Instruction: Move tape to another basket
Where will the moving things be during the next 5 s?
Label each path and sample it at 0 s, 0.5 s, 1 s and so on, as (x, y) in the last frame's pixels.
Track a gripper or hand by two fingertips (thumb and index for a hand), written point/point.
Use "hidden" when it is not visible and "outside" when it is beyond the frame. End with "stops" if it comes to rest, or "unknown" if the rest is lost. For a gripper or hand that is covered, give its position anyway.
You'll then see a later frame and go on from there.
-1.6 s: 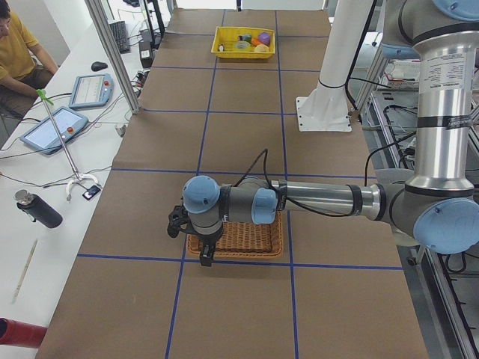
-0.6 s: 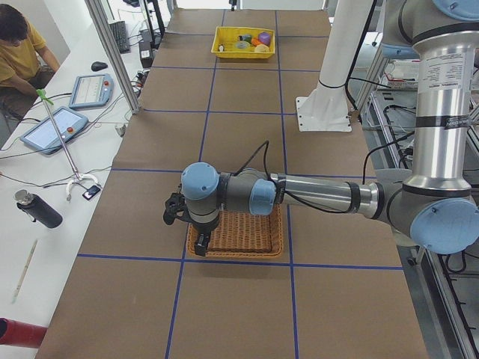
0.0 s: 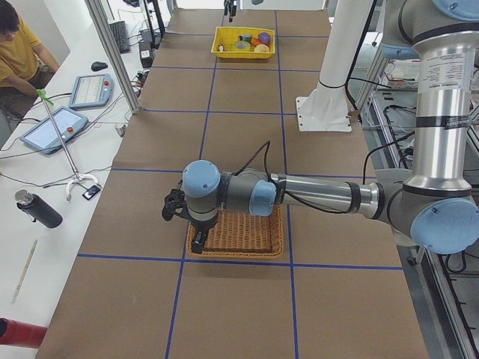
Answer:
yellow tape roll: (242, 46) (242, 46) (242, 46) (240, 44) (237, 42) (235, 39) (227, 41) (218, 44) (213, 48) (216, 55) (218, 62)
robot's left gripper: (201, 248)/(209, 222) (200, 247)/(209, 221) (199, 245)/(208, 220) (198, 245)/(208, 220) (198, 245)/(208, 219) (198, 243)/(208, 218) (189, 234)/(201, 210) (181, 218)/(196, 196) (176, 192)/(190, 170) (174, 157)/(184, 134) (187, 121)/(194, 100)
robot's right gripper: (232, 23)/(227, 17) (235, 36)/(229, 29) (239, 43)/(233, 37) (241, 46)/(236, 42) (238, 45)/(237, 43) (233, 34)/(232, 33) (223, 31)/(222, 30) (215, 37)/(214, 36) (212, 46)/(211, 46) (214, 52)/(213, 51) (216, 58)/(216, 58)

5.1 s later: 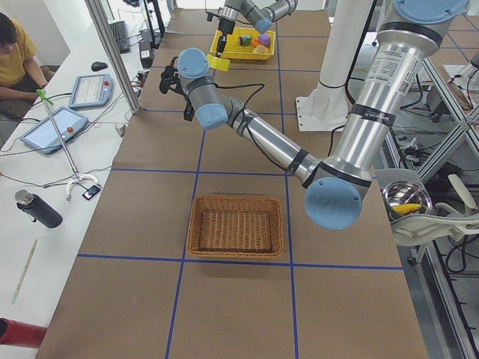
yellow tape roll: (219, 64) (225, 70) (231, 76) (237, 80) stops
human hand on the left: (35, 94)/(39, 98) (36, 96)/(39, 100) (36, 98)/(38, 102) (37, 99)/(39, 103) (37, 96)/(40, 101) (38, 91)/(42, 94) (39, 84)/(44, 87) (37, 93)/(40, 98) stops
robot's left gripper: (191, 116)/(198, 94) (209, 104)/(218, 84) (219, 94)/(227, 74) (219, 90)/(226, 70) (222, 89)/(229, 69) (224, 89)/(231, 69) (225, 89)/(232, 69) (226, 90)/(233, 70) (229, 90)/(237, 70) (230, 90)/(238, 70) (232, 87)/(237, 74)
robot's right gripper: (217, 59)/(217, 59) (221, 65)/(221, 65) (227, 72)/(226, 72) (232, 77)/(231, 77) stops

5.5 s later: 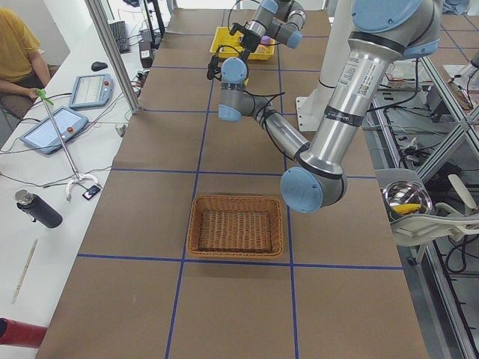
yellow tape roll: (239, 81) (239, 81) hidden hidden hidden hidden hidden (242, 204) (233, 207) (224, 209) (223, 217)
robot's left gripper: (234, 86)/(237, 74) (234, 86)/(237, 75) (233, 88)/(237, 77) (232, 94)/(235, 82) (221, 111)/(224, 98) (223, 156)/(228, 143) (241, 197)/(243, 183) (248, 217)/(248, 202) (238, 217)/(237, 203) (220, 218)/(220, 204) (220, 225)/(221, 201)
robot's right gripper: (234, 72)/(232, 73) (237, 69)/(234, 71) (233, 65)/(231, 67) (220, 59)/(219, 58) (210, 49)/(210, 42) (211, 30)/(208, 23) (220, 11)/(216, 5) (231, 3)/outside (236, 3)/outside stops

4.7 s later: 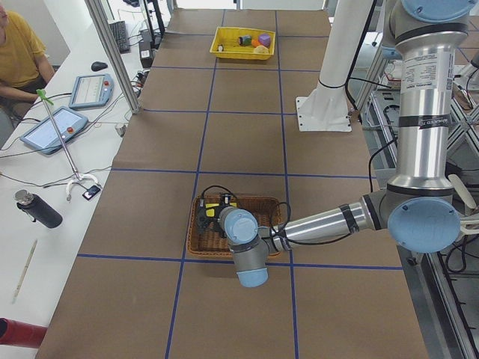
yellow tape roll: (221, 210) (224, 222) (227, 233) (228, 239) hidden hidden hidden (228, 239) stops
human hand on the left: (36, 96)/(39, 100) outside outside outside outside (2, 109)/(3, 115) (4, 109)/(4, 116) (5, 108)/(4, 116) (16, 83)/(19, 91) (27, 65)/(33, 72) (29, 66)/(35, 71)
human hand on the right: outside outside outside (40, 54)/(47, 54) (43, 57)/(50, 57) (46, 60)/(53, 60) (46, 61)/(54, 61) (47, 62)/(54, 62) (49, 64)/(57, 64) (49, 67)/(57, 69) (47, 70)/(54, 73)
robot's left gripper: (220, 222)/(221, 202) (220, 224)/(221, 200) (214, 218)/(217, 194) (196, 228)/(204, 204) (168, 260)/(182, 236) (170, 281)/(184, 256) (204, 279)/(210, 252) (213, 271)/(218, 243) stops

